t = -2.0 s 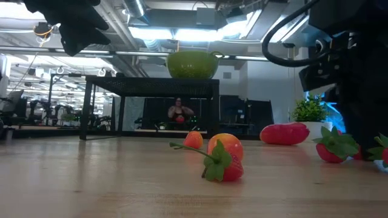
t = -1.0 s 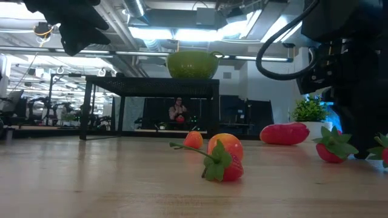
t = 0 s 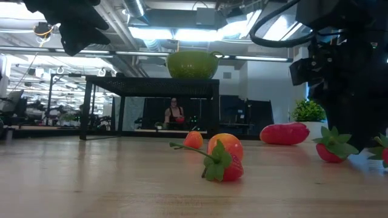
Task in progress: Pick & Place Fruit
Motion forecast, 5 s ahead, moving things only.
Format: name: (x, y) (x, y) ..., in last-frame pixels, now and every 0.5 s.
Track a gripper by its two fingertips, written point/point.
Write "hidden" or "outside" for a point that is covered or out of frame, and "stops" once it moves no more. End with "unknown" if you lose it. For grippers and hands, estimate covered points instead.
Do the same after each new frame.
red strawberry with green leaves: hidden hidden hidden hidden (339, 150) (337, 149) (336, 148) (336, 148) (337, 148) (339, 147) (331, 141)
robot's right gripper: (352, 153)/(335, 146) (352, 159)/(341, 155) (348, 159)/(340, 156) (345, 159)/(328, 153) (344, 159)/(335, 156) (342, 158)/(334, 156) (341, 158)/(333, 155) (341, 158)/(334, 156) (341, 158)/(334, 156) (350, 158)/(341, 157) (341, 151)/(334, 151)

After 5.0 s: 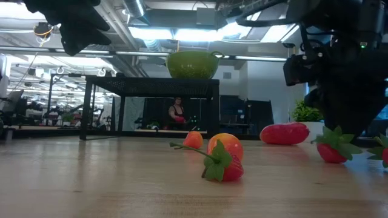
red strawberry with green leaves: (331, 141) (322, 137) (313, 134) (303, 133) (279, 120) (256, 123) (254, 144) (253, 145) (253, 145) (250, 146) (246, 145)
robot's right gripper: (341, 151)/(334, 151) (332, 142)/(327, 143) (325, 141)/(321, 142) (313, 137)/(310, 138) (289, 124)/(286, 126) (262, 114)/(261, 115) (268, 114)/(268, 114) (258, 99)/(249, 99) (268, 132)/(251, 128) (263, 154)/(246, 147) (258, 155)/(249, 153)

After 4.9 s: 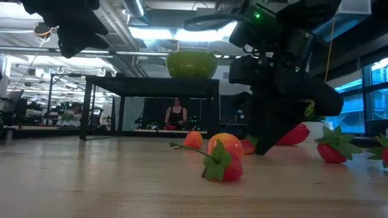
red strawberry with green leaves: (247, 145) (242, 145) (237, 128) (218, 80) (195, 23) (197, 18) (201, 41) hidden hidden hidden hidden
robot's left gripper: (108, 47)/(107, 35) (107, 47)/(107, 35) (107, 46)/(107, 34) (107, 46)/(107, 35) (107, 47)/(106, 36) (107, 47)/(106, 36) (107, 48)/(106, 36) (107, 48)/(106, 36) (107, 48)/(105, 36) (107, 47)/(105, 34) (109, 42)/(102, 21)
robot's right gripper: (258, 155)/(248, 152) (255, 155)/(253, 155) (255, 151)/(254, 151) (224, 84)/(224, 84) (196, 28)/(196, 28) (195, 20)/(195, 20) (203, 48)/(204, 48) (204, 59)/(204, 59) (203, 60)/(204, 60) (199, 55)/(203, 58) (209, 25)/(212, 31)

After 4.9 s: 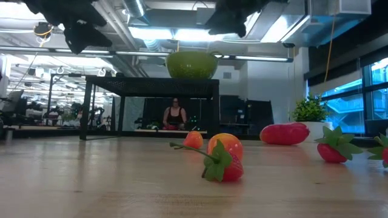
robot's left gripper: (111, 45)/(106, 27) (114, 23)/outside (128, 29)/(121, 9) (99, 44)/(93, 28) (61, 43)/(48, 26) (37, 52)/(23, 36) (36, 55)/(7, 38) (23, 63)/outside (11, 83)/outside (2, 99)/outside (1, 109)/outside
robot's right gripper: (204, 29)/(208, 35) (228, 15)/(228, 21) (252, 21)/(251, 26) (257, 35)/(257, 38) (257, 35)/(256, 37) (256, 33)/(255, 36) (256, 33)/(255, 36) stops

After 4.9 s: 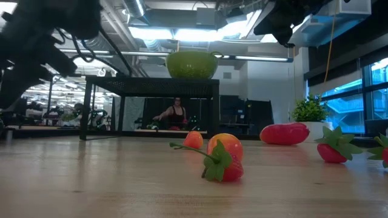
dark avocado: (0, 127) (0, 127) (0, 127) (0, 127) (0, 127) hidden (15, 117) (70, 102) (131, 77) (159, 48) (182, 25)
robot's left gripper: outside (1, 115)/outside outside outside outside outside (13, 128)/outside (77, 116)/(64, 109) (147, 87)/(140, 76) (178, 60)/(174, 48) (193, 31)/(192, 18)
robot's right gripper: (255, 32)/(254, 33) (255, 32)/(254, 33) (255, 32)/(254, 33) (255, 32)/(254, 33) (255, 32)/(254, 33) (255, 32)/(254, 33) (259, 33)/(258, 35) (265, 29)/(265, 31) (272, 27)/(271, 29) (277, 22)/(275, 24) (277, 21)/(276, 23)

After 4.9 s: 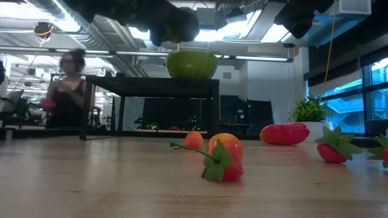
dark avocado: (182, 25) (183, 23) (183, 23) (182, 34) (181, 45) hidden hidden hidden hidden hidden hidden
robot's left gripper: (192, 34)/(189, 21) (192, 22)/(197, 15) (184, 27)/(192, 27) (173, 40)/(181, 37) (174, 48)/(183, 43) (180, 63)/(190, 58) (180, 64)/(191, 59) (178, 65)/(190, 60) (182, 50)/(193, 44) (174, 40)/(184, 33) (167, 34)/(171, 23)
robot's right gripper: (277, 21)/(276, 23) (277, 21)/(276, 23) (277, 21)/(276, 23) (277, 21)/(276, 23) (277, 21)/(276, 23) (276, 22)/(275, 24) (276, 22)/(275, 24) (276, 22)/(275, 24) (276, 22)/(275, 25) (286, 19)/(285, 22) (304, 43)/(303, 44)

